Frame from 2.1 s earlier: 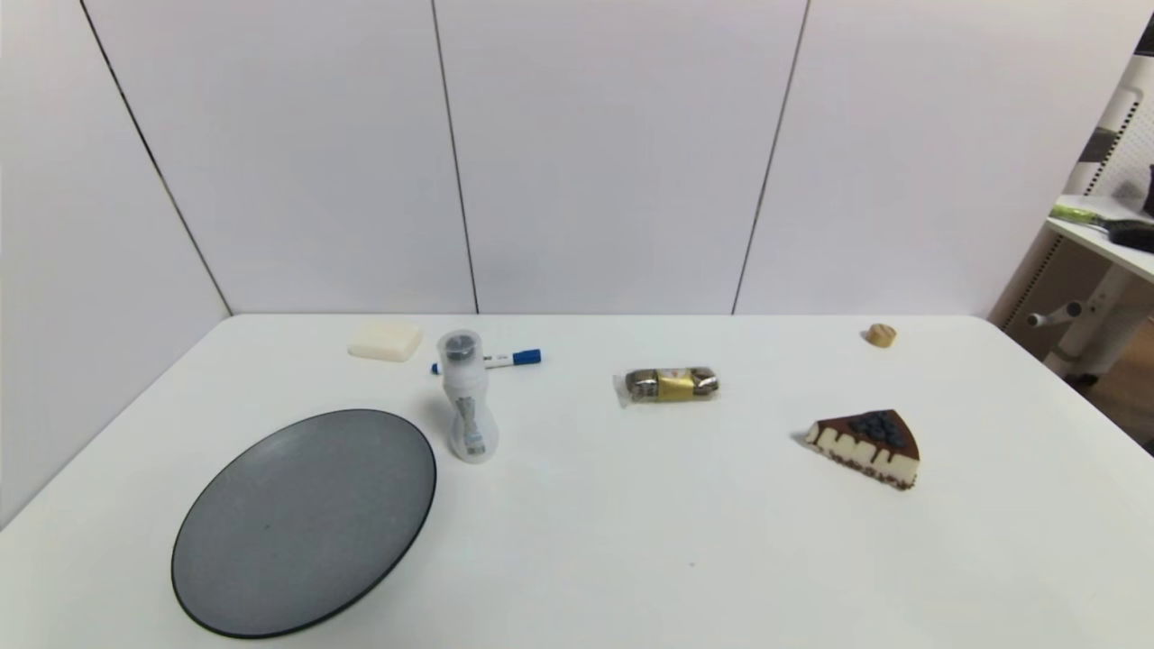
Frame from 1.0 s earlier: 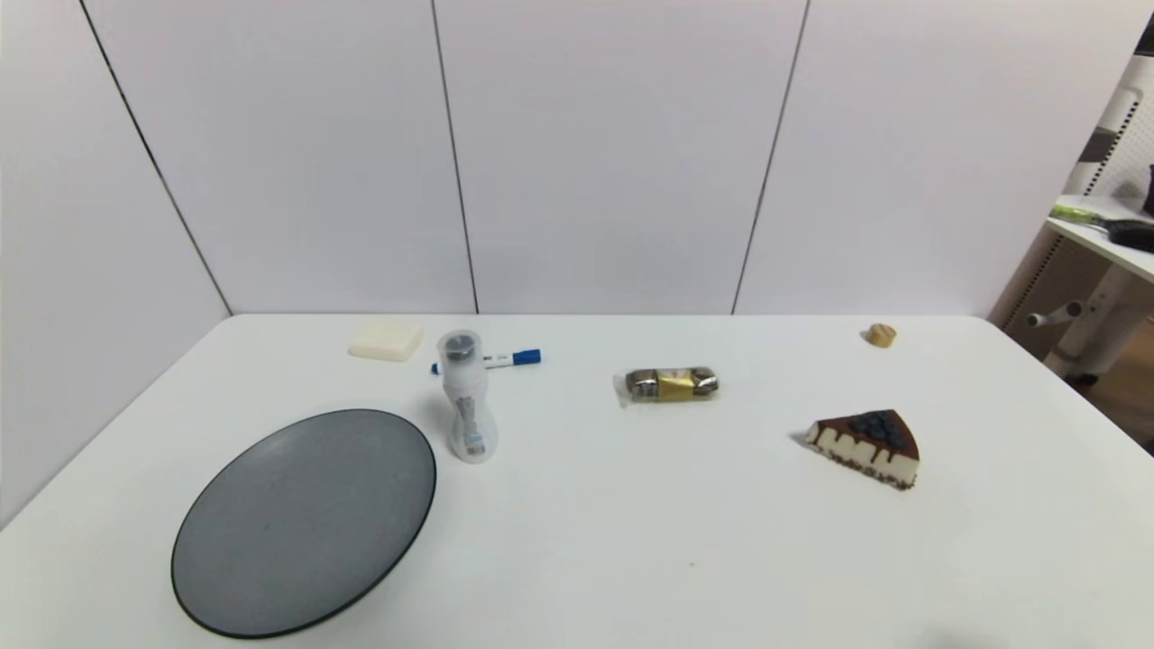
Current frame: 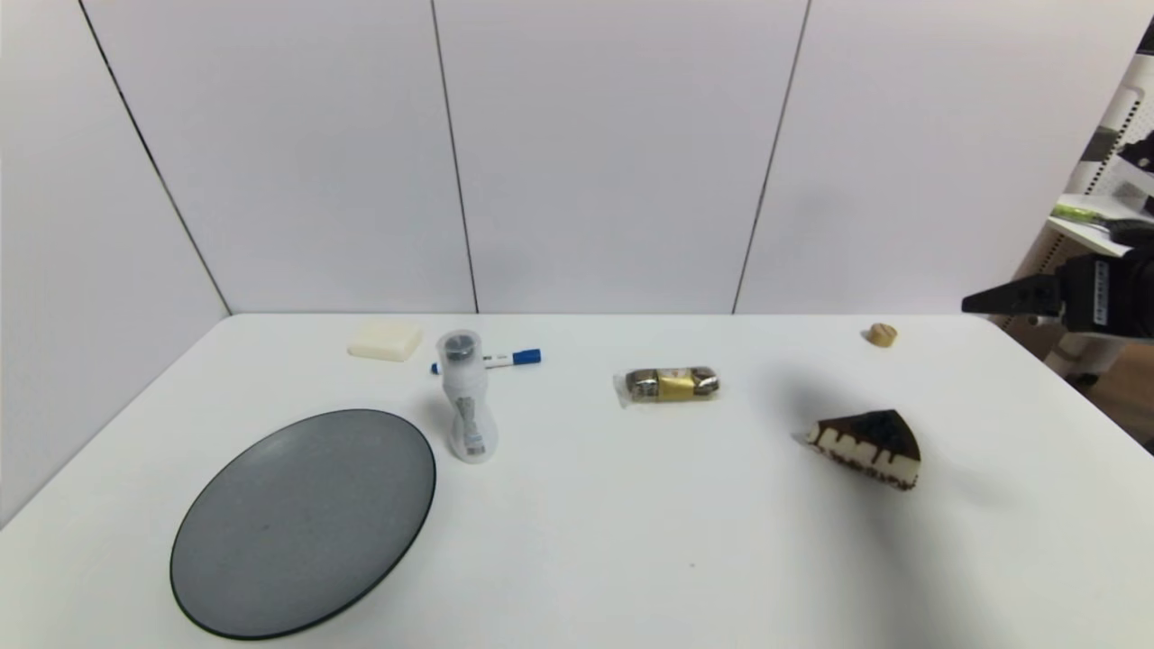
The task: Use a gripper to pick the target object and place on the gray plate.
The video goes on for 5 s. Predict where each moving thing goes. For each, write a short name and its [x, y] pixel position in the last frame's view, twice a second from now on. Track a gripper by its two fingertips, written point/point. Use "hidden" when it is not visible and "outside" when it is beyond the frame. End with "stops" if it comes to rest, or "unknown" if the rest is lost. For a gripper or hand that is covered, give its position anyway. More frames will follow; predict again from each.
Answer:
robot's right gripper: [971, 308]/[1073, 319] [893, 308]/[976, 318] [883, 328]/[967, 330] [863, 329]/[944, 329] [847, 324]/[924, 324] [841, 325]/[916, 326] [832, 327]/[904, 330] stops

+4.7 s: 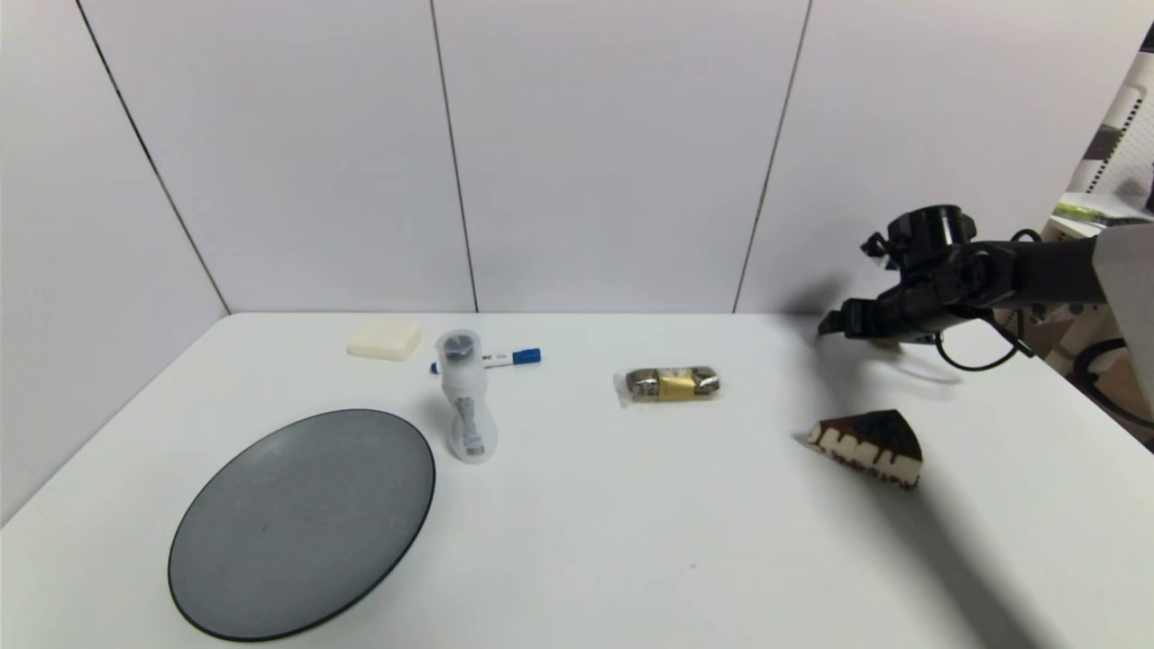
small round wooden block: [882, 335] [881, 335] [871, 335] [873, 327] [875, 319] [842, 321] [791, 342] [685, 412] [569, 477] hidden hidden
robot's right gripper: [828, 334]/[900, 337] [829, 335]/[900, 337] [844, 335]/[887, 336] [856, 334]/[874, 334] [865, 319]/[884, 319] [851, 307]/[871, 306] [780, 346]/[800, 341] [676, 436]/[694, 424] [555, 528]/[576, 507] [393, 541]/[424, 515] [298, 509]/[333, 489]

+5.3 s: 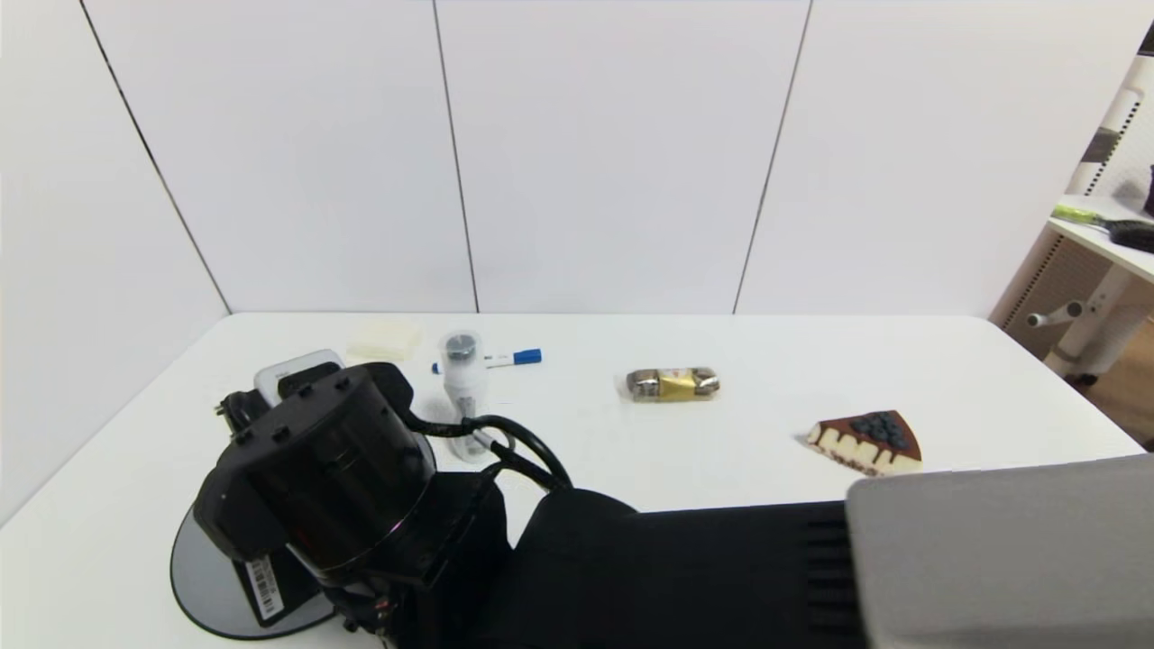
robot's right gripper: [279, 506]/[313, 488] [292, 515]/[320, 498] [312, 515]/[338, 499] [288, 531]/[360, 485] [322, 504]/[420, 444] [528, 414]/[620, 372] [834, 363]/[943, 350] [1126, 453]/outside outside outside outside

